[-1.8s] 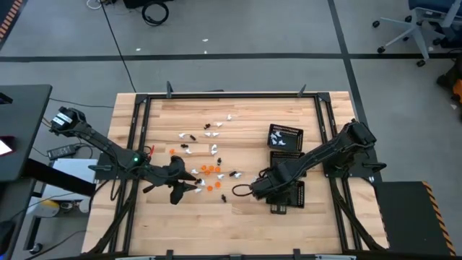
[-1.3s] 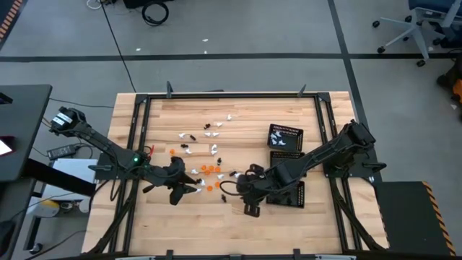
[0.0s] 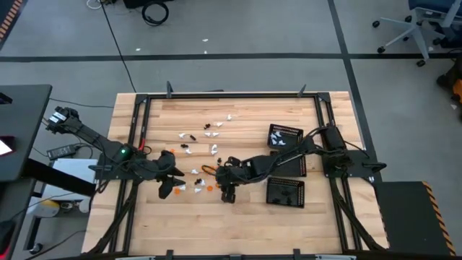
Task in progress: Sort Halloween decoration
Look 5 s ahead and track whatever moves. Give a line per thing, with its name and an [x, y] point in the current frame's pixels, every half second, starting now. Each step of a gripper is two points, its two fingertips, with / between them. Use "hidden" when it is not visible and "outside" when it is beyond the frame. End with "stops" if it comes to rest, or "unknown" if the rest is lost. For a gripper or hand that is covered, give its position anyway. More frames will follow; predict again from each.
orange miniature pumpkin: [217, 184] hidden hidden hidden hidden hidden hidden [289, 173] stops
robot's left gripper: [185, 175]/[185, 183] [184, 173]/[185, 181] [184, 173]/[185, 181] [184, 173]/[185, 181] [184, 171]/[186, 179] [185, 165]/[187, 173] [187, 165]/[189, 173] [189, 165]/[191, 173] [189, 171]/[191, 179] [189, 177]/[190, 184] [189, 177]/[190, 184]
robot's right gripper: [218, 188]/[220, 179] [214, 189]/[213, 179] [217, 189]/[216, 181] [218, 188]/[217, 184] [222, 185]/[222, 180] [251, 172]/[251, 167] [276, 168]/[277, 164] [274, 170]/[277, 163] [227, 176]/[228, 168] [205, 189]/[206, 179] [209, 196]/[209, 188]

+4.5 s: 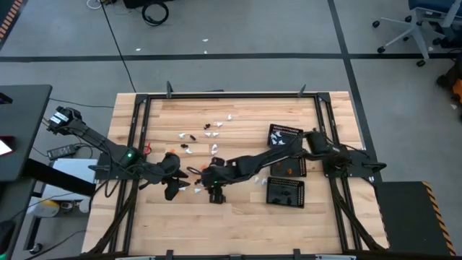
robot's right gripper: [205, 189]/[206, 179] [209, 196]/[209, 188] [211, 194]/[210, 190] [223, 187]/[222, 183] [240, 178]/[240, 175] [254, 190]/[251, 182] [258, 195]/[254, 187] [258, 192]/[255, 185] [255, 189]/[253, 185] [251, 186]/[249, 183] [252, 187]/[250, 182]

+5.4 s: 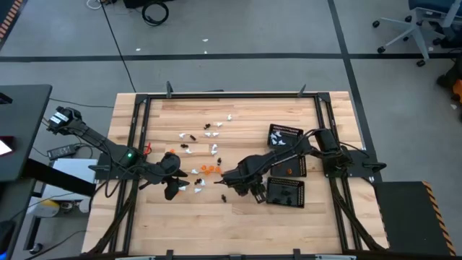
robot's right gripper: [256, 191]/[253, 184] [254, 191]/[252, 185] [252, 188]/[251, 185] [253, 186]/[251, 183] [257, 178]/[256, 174] [276, 168]/[275, 164] [281, 169]/[281, 162] [248, 171]/[249, 165] [224, 201]/[225, 193] [222, 203]/[223, 193] [223, 204]/[223, 200]

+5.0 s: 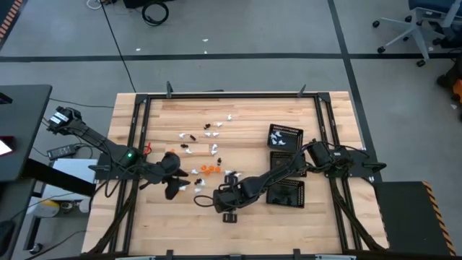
robot's right gripper: [223, 204]/[223, 200] [219, 197]/[220, 194] [219, 198]/[220, 193] [222, 197]/[222, 189] [224, 198]/[223, 191] [225, 199]/[224, 193] [225, 198]/[224, 194] [227, 196]/[227, 194] [252, 196]/[252, 194] [278, 194]/[279, 192] [280, 195]/[281, 190]

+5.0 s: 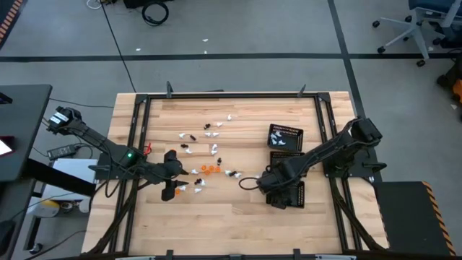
robot's right gripper: [280, 195]/[281, 190] [263, 191]/[264, 186] [237, 181]/[238, 174] [232, 175]/[232, 169] [230, 176]/[229, 170] [234, 178]/[233, 173] [233, 175]/[233, 173] [239, 171]/[239, 170] [272, 188]/[272, 187] [285, 195]/[286, 191] [281, 195]/[281, 190]

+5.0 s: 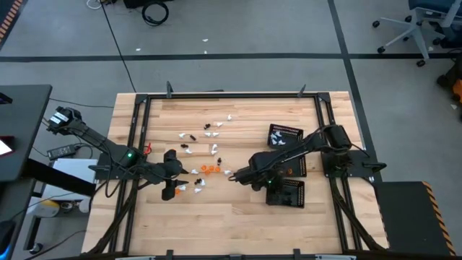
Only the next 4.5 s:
robot's left gripper: [189, 173]/[189, 182] [185, 176]/[184, 185] [181, 172]/[180, 181] [179, 171]/[178, 180] [181, 169]/[181, 177] [181, 168]/[182, 176] [177, 181]/[177, 189] [177, 183]/[178, 191] [179, 186]/[180, 194] [177, 187]/[177, 194]
robot's right gripper: [281, 195]/[281, 190] [253, 191]/[254, 186] [236, 192]/[237, 188] [216, 183]/[217, 178] [204, 172]/[206, 164] [202, 168]/[204, 159] [217, 165]/[219, 157] [219, 155]/[220, 148] stops

